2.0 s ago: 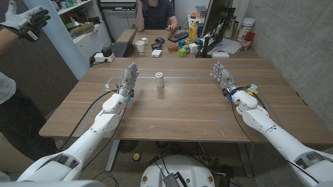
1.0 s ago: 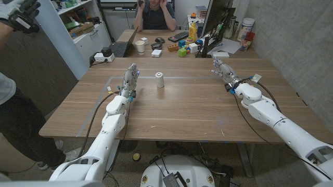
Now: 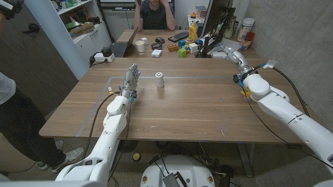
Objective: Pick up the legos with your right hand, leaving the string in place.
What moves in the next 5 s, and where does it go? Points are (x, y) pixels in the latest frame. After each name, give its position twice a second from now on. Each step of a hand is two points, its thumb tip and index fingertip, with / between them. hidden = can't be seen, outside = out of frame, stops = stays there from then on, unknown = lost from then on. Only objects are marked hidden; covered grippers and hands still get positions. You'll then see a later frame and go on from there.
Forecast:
left robot hand: (139, 73)/(135, 64) (140, 73)/(135, 63) (140, 72)/(136, 63) (142, 73)/(138, 63) (144, 73)/(140, 63) (145, 73)/(142, 63) (146, 73)/(143, 63) (147, 72)/(143, 63) (148, 72)/(144, 62) stops
right robot hand: (223, 57)/(221, 45) (227, 40)/(233, 40) (234, 38)/(243, 35) (238, 39)/(249, 34) (243, 40)/(255, 33) (247, 42)/(260, 32) (246, 49)/(260, 38) (246, 55)/(260, 44) (247, 61)/(260, 51) (246, 67)/(258, 57) (244, 73)/(256, 63)
operator's gloved hand: outside outside outside outside outside outside outside (32, 4)/(47, 4) (38, 13)/(52, 9) (43, 21)/(56, 15) (46, 28)/(60, 23)
seated person's left hand (as seen in image): (139, 1)/(138, 0) (142, 2)/(140, 0) (143, 2)/(141, 0) (143, 3)/(141, 0) (144, 3)/(141, 1) (144, 4)/(142, 1) (144, 3)/(142, 0) (143, 2)/(141, 0) (143, 2)/(141, 0) (143, 2)/(143, 2) (143, 3)/(144, 4)
seated person's right hand (as seen in image): (162, 1)/(161, 0) (159, 2)/(158, 0) (157, 3)/(156, 1) (164, 8)/(165, 5) (171, 13)/(175, 10) (176, 16)/(182, 12) (172, 8)/(174, 5) (166, 4)/(166, 1) (157, 6)/(156, 5) (152, 6)/(150, 7) (152, 10)/(150, 12)

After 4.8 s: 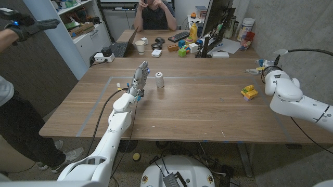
right robot hand: (245, 71)/(257, 61) (243, 76)/(253, 67) (241, 80)/(252, 72) (239, 84)/(251, 78) (238, 88)/(251, 84) (238, 91)/(251, 87) (240, 91)/(252, 90) (242, 92)/(252, 92) (243, 92)/(253, 94) (242, 91)/(254, 93) (241, 85)/(252, 88)
operator's gloved hand: (46, 25)/(59, 21) (48, 32)/(62, 29) (47, 37)/(63, 33) (46, 42)/(63, 37) (43, 45)/(64, 41) (38, 50)/(66, 45) (41, 51)/(64, 48) (45, 52)/(62, 51) (46, 50)/(60, 52) (42, 44)/(57, 47) (37, 36)/(52, 38)
seated person's left hand (as seen in image): (144, 4)/(147, 5) (140, 3)/(137, 1) (134, 1)/(132, 0) (140, 1)/(138, 0) (144, 2)/(143, 0) (143, 3)/(144, 1) (141, 2)/(143, 1) (139, 2)/(141, 1) stops
seated person's right hand (as seen in image): (155, 4)/(152, 6) (148, 22)/(145, 24) (145, 29)/(142, 32) stops

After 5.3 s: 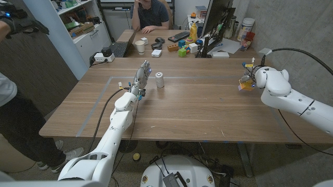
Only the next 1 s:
yellow lego block assembly: (246, 84) (244, 76) (244, 70)
right robot hand: (240, 81)/(252, 85) (240, 73)/(251, 77) (239, 67)/(250, 71)
operator's gloved hand: (34, 32)/(49, 33) (28, 24)/(44, 24) (23, 17)/(39, 16)

